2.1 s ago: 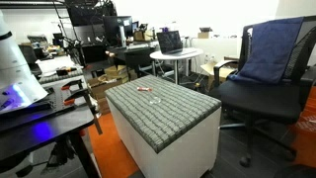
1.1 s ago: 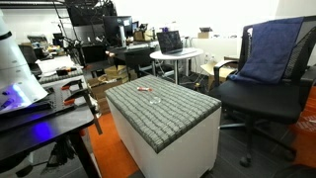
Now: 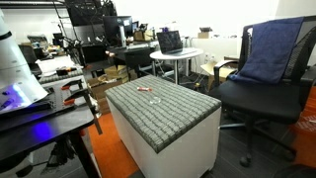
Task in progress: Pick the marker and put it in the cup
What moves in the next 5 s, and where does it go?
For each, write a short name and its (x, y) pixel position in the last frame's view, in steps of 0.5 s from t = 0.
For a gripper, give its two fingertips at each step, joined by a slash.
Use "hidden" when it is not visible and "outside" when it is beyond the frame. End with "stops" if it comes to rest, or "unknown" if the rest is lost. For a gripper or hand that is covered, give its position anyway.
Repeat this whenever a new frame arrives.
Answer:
gripper: (101, 7)/(98, 8) (111, 15)/(111, 14) (120, 25)/(121, 21) (127, 33)/(128, 28) (132, 40)/(133, 36) (133, 44)/(134, 40) (133, 45)/(135, 41) (135, 53)/(138, 48) (138, 62)/(141, 57) (139, 70)/(142, 65) (141, 76)/(144, 71)

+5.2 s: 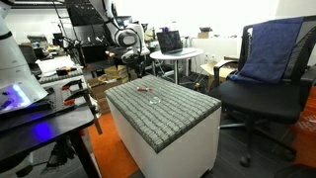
orange and white marker: (144, 89) (144, 89) (144, 89) (144, 89) (145, 89) (145, 89) (147, 87) (150, 83) (150, 79) (148, 76) (147, 74)
gripper: (141, 78)/(145, 73) (142, 82)/(146, 77) (143, 86)/(146, 81) (143, 89)/(146, 84) (143, 90)/(145, 87) (144, 89)/(145, 88) (146, 87)/(147, 86) (149, 83)/(150, 82) (148, 80)/(150, 79) (146, 77)/(147, 77) (144, 75)/(146, 75)

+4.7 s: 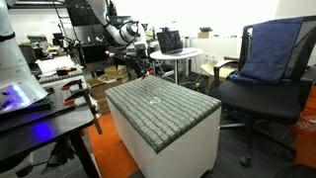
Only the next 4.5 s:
orange and white marker: (147, 75) (147, 73) (149, 73) (152, 74) (156, 76) (157, 79) (156, 85) (155, 90) stops
gripper: (145, 76)/(147, 76) (144, 75)/(146, 75) (146, 74)/(149, 74) (150, 74)/(153, 75) (153, 79)/(156, 79) (156, 82)/(158, 82) (154, 82)/(162, 82) (153, 80)/(164, 80) (153, 76)/(165, 76) (151, 69)/(164, 70)

